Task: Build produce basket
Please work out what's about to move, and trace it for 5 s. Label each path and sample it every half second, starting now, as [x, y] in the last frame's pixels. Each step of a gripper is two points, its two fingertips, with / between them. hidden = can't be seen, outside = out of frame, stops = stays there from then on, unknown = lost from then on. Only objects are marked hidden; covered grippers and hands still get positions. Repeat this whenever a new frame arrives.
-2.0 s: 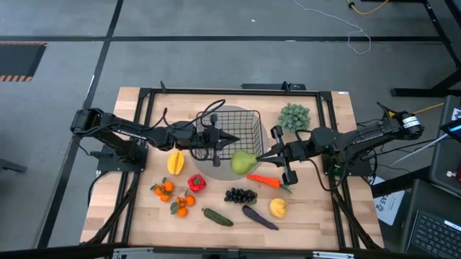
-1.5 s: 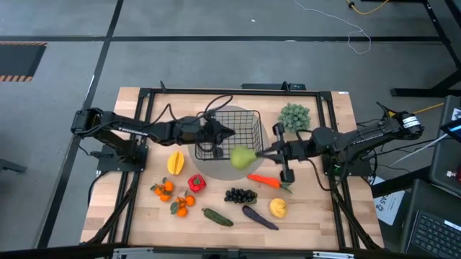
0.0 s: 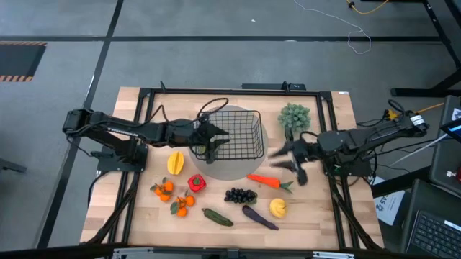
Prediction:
red bell pepper: [197, 183] [197, 183] [197, 183] [197, 183] [197, 183] [197, 183] [197, 183] [202, 180] [212, 173] [221, 133] [233, 133]
robot's left gripper: [229, 133]/[230, 138] [227, 140]/[228, 146] [189, 163]/[188, 168] [194, 175]/[193, 181] [198, 177]/[197, 183] [200, 175]/[201, 181] [200, 178]/[200, 183] [200, 180]/[200, 182] [209, 185]/[209, 185] [224, 137]/[224, 137] [237, 133]/[237, 134]
robot's right gripper: [270, 166]/[268, 159] [283, 186]/[280, 179] stops

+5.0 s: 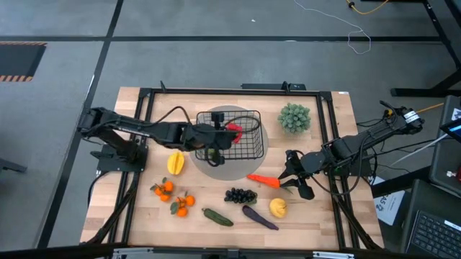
red bell pepper: [233, 133] [232, 148] stops
robot's left gripper: [237, 133]/[237, 134] [240, 133]/[240, 138] [211, 137]/[210, 141] [179, 138]/[180, 143] [165, 114]/[169, 117] [162, 131]/[166, 133] [157, 144]/[160, 148] [154, 133]/[158, 136] [170, 150]/[173, 152] [176, 155]/[180, 157] [174, 160]/[178, 162]

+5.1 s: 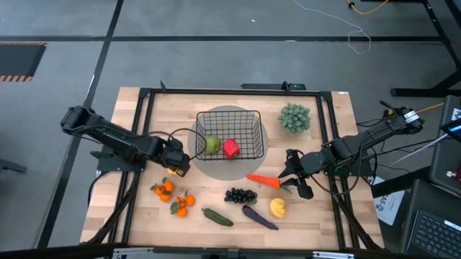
yellow starfruit: [175, 163] [177, 160] [179, 160] [184, 146] [188, 131] [192, 117] [206, 121] [222, 121] [238, 133] [241, 134] [244, 134]
robot's left gripper: [174, 161]/[178, 163] [175, 159]/[179, 161] [176, 161]/[177, 162] [173, 156]/[174, 156] [179, 129]/[179, 129] [193, 121]/[193, 121] [205, 122]/[206, 123] [220, 121]/[221, 122] [236, 126]/[238, 130] [230, 121]/[232, 125] [222, 125]/[225, 129]

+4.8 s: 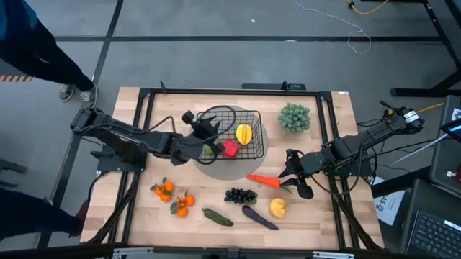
tangerine cluster with leaves: [163, 189] [163, 189] hidden hidden [164, 190] [170, 190] [194, 194] [207, 196] stops
robot's left gripper: [217, 115]/[220, 119] [228, 176]/[227, 182] [211, 183]/[209, 188] [162, 178]/[162, 183] [160, 183]/[160, 188] [156, 183]/[157, 187] [192, 182]/[191, 186] [193, 179]/[194, 183] [188, 186]/[188, 191] [187, 176]/[185, 181] [174, 149]/[173, 154]

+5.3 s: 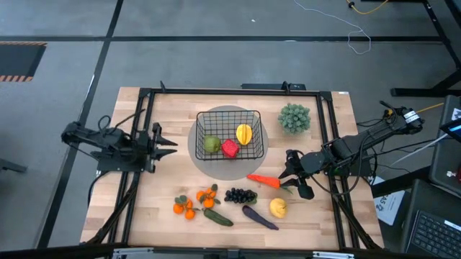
robot's right gripper: [281, 186]/[279, 180] [281, 186]/[279, 180] [281, 186]/[279, 179] [279, 185]/[278, 178] [277, 184]/[276, 178] [266, 184]/[265, 178] [260, 191]/[258, 185] [250, 201]/[248, 195] [249, 204]/[247, 198] [247, 201]/[246, 195] [246, 199]/[245, 197]

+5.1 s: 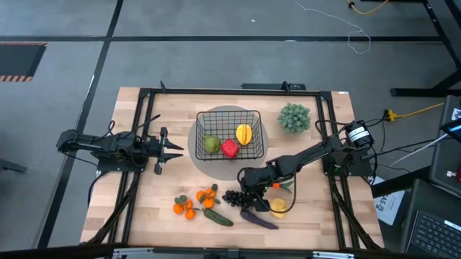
bunch of dark grapes: [238, 199] [234, 180] [229, 161] [227, 134] [222, 127] [218, 131] stops
robot's right gripper: [245, 199]/[245, 198] [241, 199]/[241, 199] [233, 169]/[233, 169] [232, 127]/[232, 127] [232, 122]/[233, 113] [259, 175]/[255, 167] [273, 198]/[269, 189] [268, 189]/[266, 179] [265, 196]/[265, 186] [273, 215]/[270, 205] [271, 206]/[267, 197]

